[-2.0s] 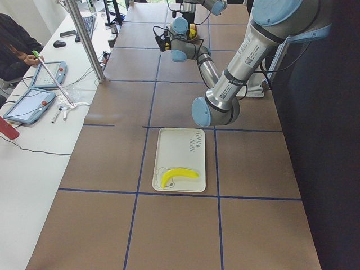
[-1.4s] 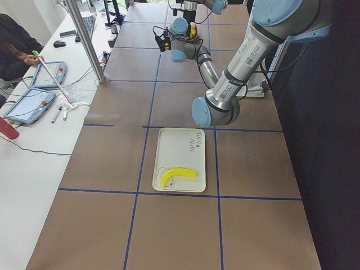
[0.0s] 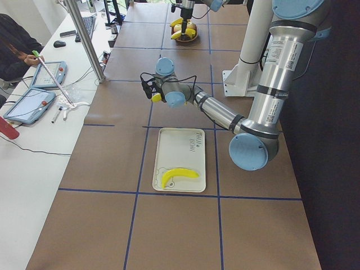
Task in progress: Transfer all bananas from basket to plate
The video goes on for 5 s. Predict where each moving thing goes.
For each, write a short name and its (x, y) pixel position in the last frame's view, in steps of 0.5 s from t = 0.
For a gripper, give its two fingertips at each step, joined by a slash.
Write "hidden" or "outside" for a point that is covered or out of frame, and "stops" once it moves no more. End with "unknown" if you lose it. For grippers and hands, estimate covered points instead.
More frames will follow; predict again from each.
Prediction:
curved yellow banana: (168, 98) (174, 121) (176, 141) (175, 158) (176, 162) (177, 165) stops
robot's left gripper: (163, 100)/(161, 95) (167, 124)/(165, 118) (171, 144)/(168, 138) (169, 161)/(167, 155) (169, 166)/(167, 159) (168, 167)/(165, 153) (165, 157)/(161, 142) (163, 142)/(158, 128) (163, 141)/(158, 126) stops
robot's right gripper: (183, 38)/(183, 34) (183, 39)/(184, 34) (180, 39)/(181, 34) (180, 38)/(182, 33) (180, 37)/(182, 32) (181, 34)/(181, 29) (181, 27)/(180, 21) (183, 28)/(181, 22) (183, 31)/(181, 25) (184, 33)/(182, 27) (185, 34)/(183, 29)

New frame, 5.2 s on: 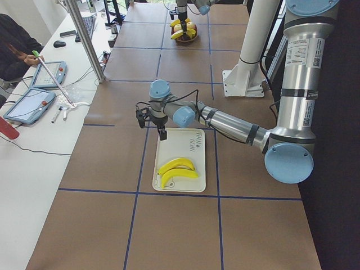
slender yellow banana: (183, 34) (182, 31) (180, 29) (180, 30) (181, 36) (182, 41) (184, 42) (186, 44) (189, 45) (192, 45) (193, 45)
robot's left gripper: (162, 139)/(157, 125) (162, 138)/(158, 124) (162, 137)/(158, 123) (160, 130)/(156, 115) (157, 104)/(152, 90) (163, 81)/(159, 67) (167, 69)/(162, 53) (173, 58)/(168, 43) (179, 53)/(174, 38) stops
robot's right gripper: (185, 34)/(183, 29) (187, 34)/(186, 32) (186, 30)/(185, 28) (181, 28)/(180, 26) (180, 37)/(179, 36) (184, 41)/(183, 40) (187, 43)/(186, 42) (189, 43)/(188, 43) (190, 44)/(189, 43) (193, 44)/(192, 44) (195, 45)/(193, 44)

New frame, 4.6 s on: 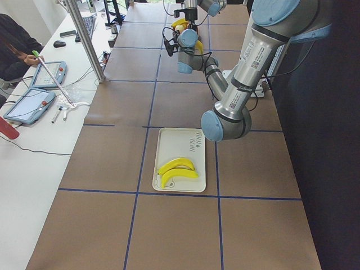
slender yellow banana: (192, 45) (193, 45) (193, 45) (193, 47) (189, 54) (184, 86) (179, 117) (176, 138) (175, 149) stops
robot's left gripper: (180, 52)/(175, 38) (182, 52)/(177, 38) (182, 50)/(179, 41) (182, 49)/(180, 43) (178, 55)/(177, 49) (167, 83)/(165, 77) (168, 122)/(166, 117) (167, 146)/(165, 140) (166, 153)/(163, 147) (166, 154)/(161, 140) (166, 140)/(161, 126)
robot's right gripper: (194, 44)/(193, 44) (195, 45)/(193, 45) (195, 45)/(193, 45) (196, 43)/(192, 43) (195, 39)/(192, 39) (191, 35)/(189, 34) (185, 32)/(185, 30) (184, 31)/(184, 29) (184, 31)/(184, 29) (183, 29)/(183, 27) (181, 22)/(180, 19)

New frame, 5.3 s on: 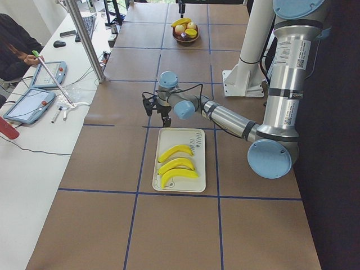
golden yellow banana: (181, 22) (181, 22) (181, 22) (181, 22) (181, 22) (180, 19) (180, 16) (179, 14) (176, 20) (175, 27) (181, 35)
robot's left gripper: (165, 127)/(160, 114) (165, 120)/(159, 107) (165, 119)/(160, 107) (165, 119)/(160, 106) (165, 119)/(160, 106) (165, 118)/(159, 105) (165, 117)/(159, 104) (165, 117)/(159, 104) (164, 108)/(158, 95) (168, 79)/(162, 67) (172, 64)/(166, 50)
robot's right gripper: (182, 18)/(180, 13) (184, 19)/(181, 13) (184, 20)/(182, 14) (185, 21)/(183, 15) (186, 22)/(183, 16) (186, 22)/(184, 18) (185, 21)/(184, 18) (183, 14)/(182, 11) (177, 17)/(175, 16) (179, 27)/(178, 26) (186, 35)/(184, 34)

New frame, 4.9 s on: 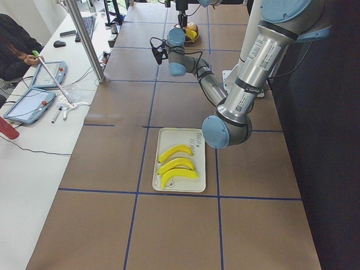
golden yellow banana: (181, 34) (183, 38) (185, 42) (187, 45) (187, 45) (184, 49) (178, 64) (175, 86) (176, 109) (177, 132) (176, 134)
robot's left gripper: (172, 66)/(165, 52) (175, 55)/(169, 41) (177, 53)/(171, 40) (179, 53)/(173, 41) (177, 51)/(174, 45) (176, 52)/(174, 47) (171, 65)/(169, 60) (167, 94)/(164, 89) (168, 122)/(166, 117) (169, 136)/(166, 132) (169, 142)/(163, 131)
robot's right gripper: (185, 34)/(183, 33) (189, 42)/(187, 42) (191, 45)/(189, 45) (191, 45)/(189, 44) (191, 44)/(188, 44) (192, 41)/(188, 40) (192, 38)/(188, 37) (189, 36)/(186, 34) (185, 34)/(184, 32) stops

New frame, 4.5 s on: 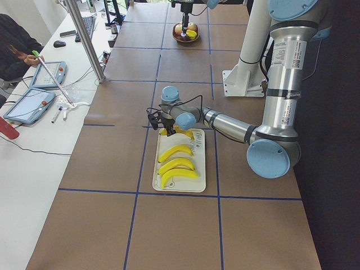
robot's left gripper: (169, 136)/(166, 132) (169, 142)/(163, 131) (166, 140)/(160, 128) (154, 152)/(154, 138) (151, 167)/(153, 150) (156, 181)/(157, 161) (160, 186)/(161, 167) (160, 189)/(161, 169) (159, 190)/(160, 170) (158, 199)/(159, 178) (158, 201)/(159, 180)
robot's right gripper: (185, 34)/(184, 31) (185, 33)/(183, 31) (180, 28)/(179, 25) (174, 18)/(172, 12) (171, 3)/outside (176, 0)/outside (179, 1)/outside stops

